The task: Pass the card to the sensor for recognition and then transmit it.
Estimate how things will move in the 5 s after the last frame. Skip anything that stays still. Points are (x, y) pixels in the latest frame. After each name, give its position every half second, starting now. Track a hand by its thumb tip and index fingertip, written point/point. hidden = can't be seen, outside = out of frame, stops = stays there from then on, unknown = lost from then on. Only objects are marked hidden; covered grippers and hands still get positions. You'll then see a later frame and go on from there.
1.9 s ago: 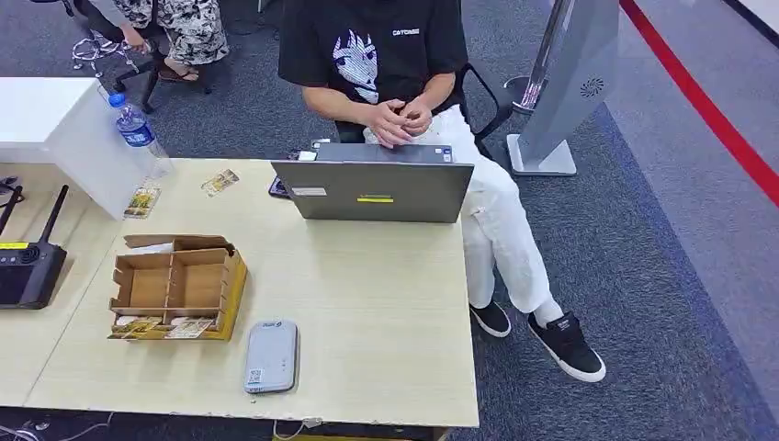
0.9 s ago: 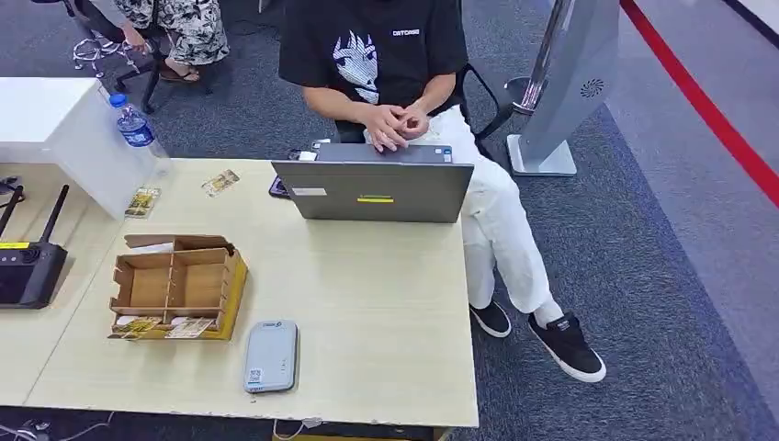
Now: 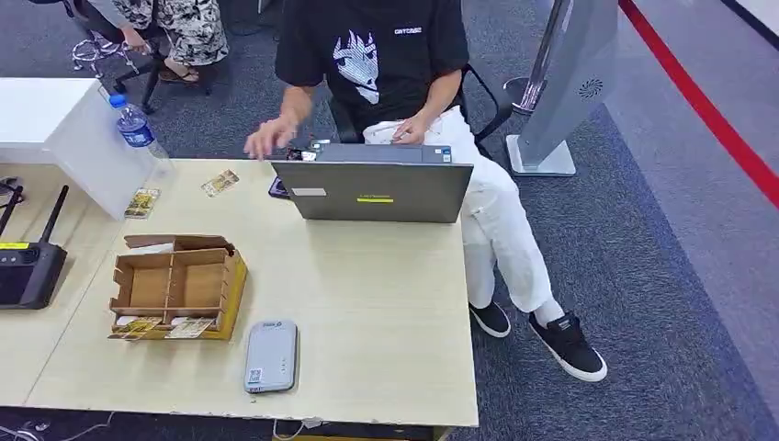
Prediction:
yellow printed card: (220, 183) (230, 160) (195, 142) (130, 172) (135, 231) (160, 257) (185, 284) (212, 312) (242, 343) (243, 339) (175, 252)
grey robot hand: outside outside outside (84, 237)/(46, 166) (123, 257)/(124, 204) (151, 279)/(154, 239) (179, 300)/(184, 274) (209, 324)/(215, 307) (241, 353)/(247, 337) (246, 347)/(251, 333) (174, 263)/(174, 250)
human hand on the left: (281, 144)/(264, 157) (249, 145)/(233, 155) (207, 128)/(197, 132) (148, 154)/(133, 154) (145, 200)/(131, 198) (150, 201)/(137, 200) (156, 202)/(144, 202) (179, 200)/(168, 202) (227, 195)/(217, 199) (304, 156)/(270, 169) (308, 157)/(267, 167)

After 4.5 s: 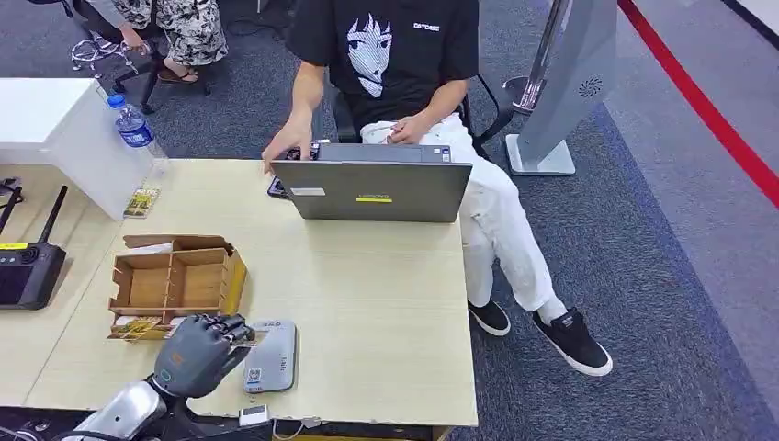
yellow printed card: (243, 339) (175, 252) (148, 225) (148, 223) (147, 210) (144, 197) stops
grey robot hand: (246, 347)/(251, 333) (174, 263)/(174, 250) (147, 242)/(147, 227) (152, 242)/(152, 218) (160, 247)/(150, 200) (184, 288)/(171, 226) (202, 332)/(197, 270) (194, 362)/(187, 295) (187, 364)/(186, 298) (191, 353)/(195, 300) (195, 345)/(195, 319)
human hand on the left: (304, 156)/(270, 169) (308, 157)/(267, 167) (157, 160)/(164, 195) (148, 181)/(158, 202) (138, 189)/(141, 199) (141, 184)/(133, 191) (145, 192)/(137, 192) (167, 201)/(158, 199) (207, 203)/(198, 202) stops

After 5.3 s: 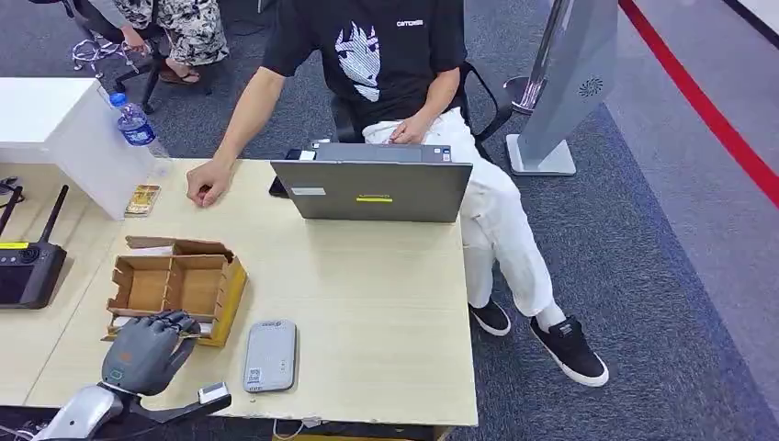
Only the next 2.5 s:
pale printed card: (184, 333) (183, 324) (151, 249) (136, 208) (128, 174) (230, 182)
grey robot hand: (191, 340)/(195, 328) (197, 324)/(196, 313) (164, 251)/(166, 238) (144, 211)/(145, 197) (147, 235)/(133, 178) (97, 309)/(1, 319)
human hand on the left: (206, 203)/(197, 202) (206, 203)/(197, 202) (164, 205)/(170, 234) (139, 184)/(131, 211) (122, 156)/(101, 174) (223, 182)/(212, 188)

